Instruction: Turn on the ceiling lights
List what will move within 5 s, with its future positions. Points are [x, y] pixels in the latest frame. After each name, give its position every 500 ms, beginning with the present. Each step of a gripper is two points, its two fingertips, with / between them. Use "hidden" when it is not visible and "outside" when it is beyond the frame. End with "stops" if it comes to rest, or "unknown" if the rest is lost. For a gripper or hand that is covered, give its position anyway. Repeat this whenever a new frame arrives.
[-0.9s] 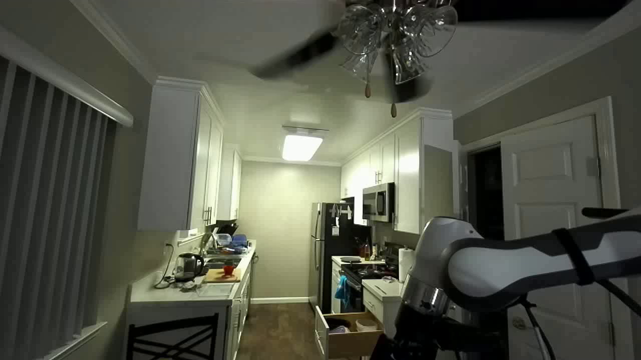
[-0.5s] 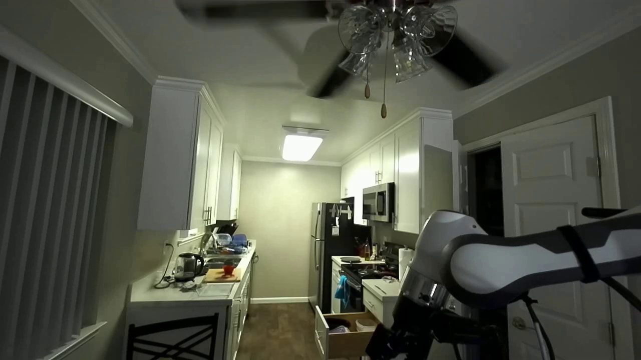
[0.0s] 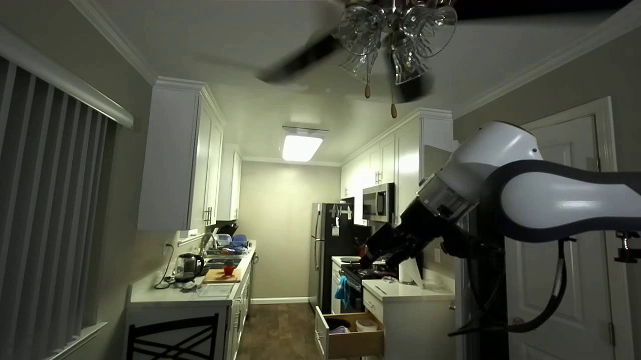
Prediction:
gripper: [363, 266]/[359, 257] [362, 228]/[359, 221] [361, 189]/[360, 184] [370, 157]/[370, 152] [385, 128]/[385, 121] [387, 108]/[388, 99] [386, 103]/[386, 95] [376, 110]/[376, 101] [375, 109]/[373, 101] [378, 111]/[375, 103] [383, 112]/[379, 105]

